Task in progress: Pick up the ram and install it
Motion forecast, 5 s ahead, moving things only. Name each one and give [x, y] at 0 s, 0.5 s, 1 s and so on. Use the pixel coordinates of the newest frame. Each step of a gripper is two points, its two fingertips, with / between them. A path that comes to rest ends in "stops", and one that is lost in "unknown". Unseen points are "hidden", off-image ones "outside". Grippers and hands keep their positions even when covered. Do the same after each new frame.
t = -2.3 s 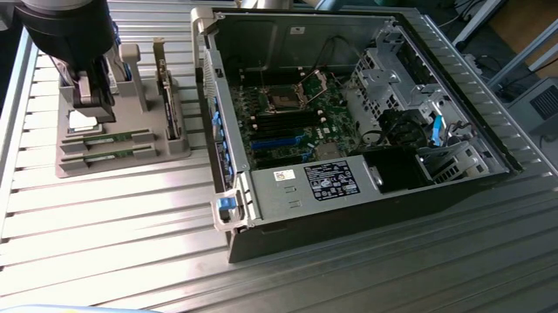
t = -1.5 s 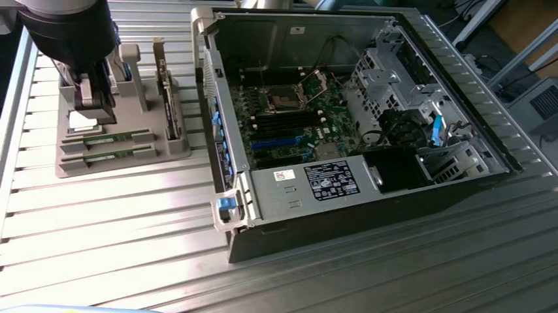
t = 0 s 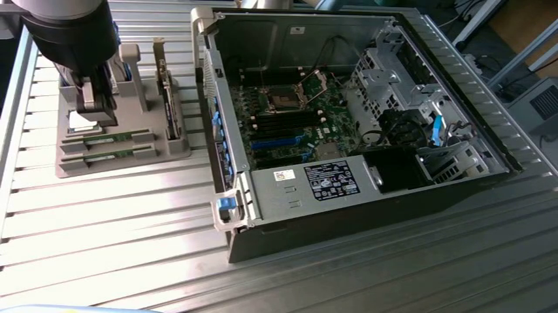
gripper: [109, 108]/[109, 123] [109, 109]/[110, 123] [110, 110]/[111, 125] [111, 112]/[111, 126] [111, 113]/[112, 127] [112, 114]/[112, 128] [112, 115]/[113, 129] stops

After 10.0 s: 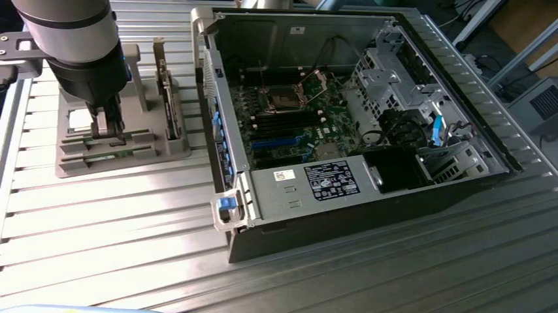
gripper: [117, 129]/[118, 143] [118, 130]/[119, 143] [118, 131]/[119, 144] [119, 132]/[119, 146] [119, 133]/[120, 147] [119, 135]/[120, 148] [119, 136]/[119, 149] [118, 138]/[119, 151] [119, 140]/[120, 154] [119, 142]/[120, 156] [116, 144]/[117, 157]

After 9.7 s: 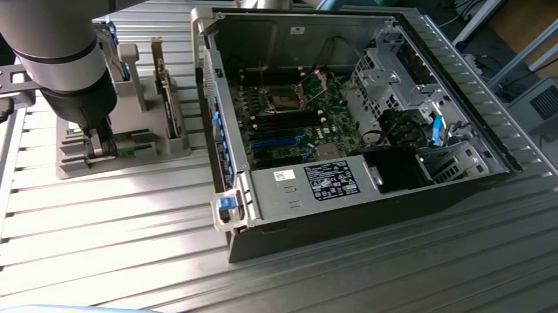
green RAM stick: [109, 156] [108, 153] [106, 151] [105, 149] [103, 146] [102, 143] [99, 140] [97, 137] [95, 134] [93, 131] [90, 127]
gripper: [109, 152]/[109, 153] [108, 150]/[108, 152] [107, 148]/[107, 150] [106, 146]/[106, 147] [104, 143]/[105, 145] [103, 140]/[103, 141] [101, 137]/[101, 138] [98, 132]/[98, 133] [96, 128]/[96, 130] [94, 125]/[94, 126] [92, 121]/[93, 123]

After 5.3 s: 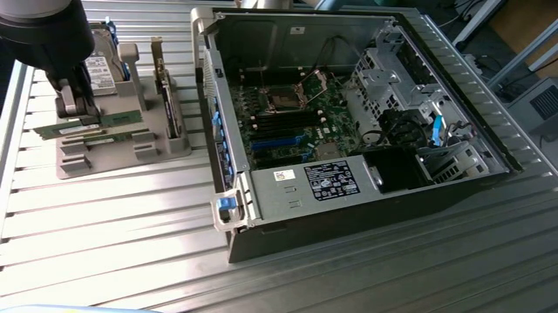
green RAM stick: [89, 125] [87, 122] [86, 120] [84, 117] [83, 115] [81, 113] [80, 111] [78, 108] [77, 106] [76, 104] [75, 102]
gripper: [91, 119]/[91, 121] [89, 116]/[90, 117] [88, 113]/[88, 115] [87, 111]/[87, 112] [85, 108]/[85, 110] [84, 106]/[84, 108] [83, 104]/[83, 105] [82, 101]/[82, 103] [80, 98]/[80, 100] [79, 96]/[79, 97] [78, 94]/[78, 95]

